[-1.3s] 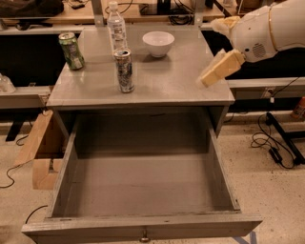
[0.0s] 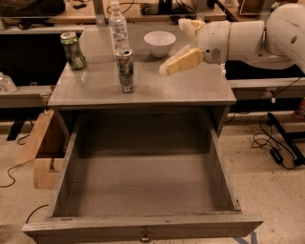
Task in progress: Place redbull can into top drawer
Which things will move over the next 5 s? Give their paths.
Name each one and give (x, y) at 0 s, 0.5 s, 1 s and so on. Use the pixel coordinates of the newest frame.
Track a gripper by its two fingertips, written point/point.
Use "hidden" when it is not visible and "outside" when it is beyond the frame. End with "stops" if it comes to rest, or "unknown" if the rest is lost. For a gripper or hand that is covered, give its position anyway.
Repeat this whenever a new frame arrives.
silver Red Bull can: (124, 71) (124, 71) (124, 71) (124, 71) (124, 71) (127, 77) (124, 84) (118, 97) (112, 124) (110, 132) (110, 146)
robot gripper with yellow fingers: (162, 71)/(180, 22) (142, 67)/(159, 26) (127, 69)/(144, 32) (114, 72)/(130, 41) (105, 72)/(116, 52) (109, 74)/(117, 57) (105, 81)/(115, 63) (99, 94)/(109, 76) (93, 122)/(102, 105) (93, 133)/(101, 114) (92, 148)/(101, 129)

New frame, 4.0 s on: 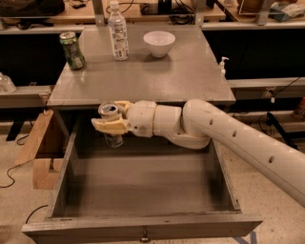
silver Red Bull can: (112, 124) (110, 132) (110, 146) (108, 160) (103, 168) stops
robot gripper with yellow fingers: (93, 122)/(102, 105) (93, 133)/(101, 114) (92, 148)/(101, 129) (91, 161)/(99, 143) (87, 170)/(94, 152) (86, 170)/(93, 152) (86, 170)/(93, 152) (85, 174)/(94, 149) (88, 187)/(102, 142) (94, 196)/(111, 134) (104, 190)/(123, 121)

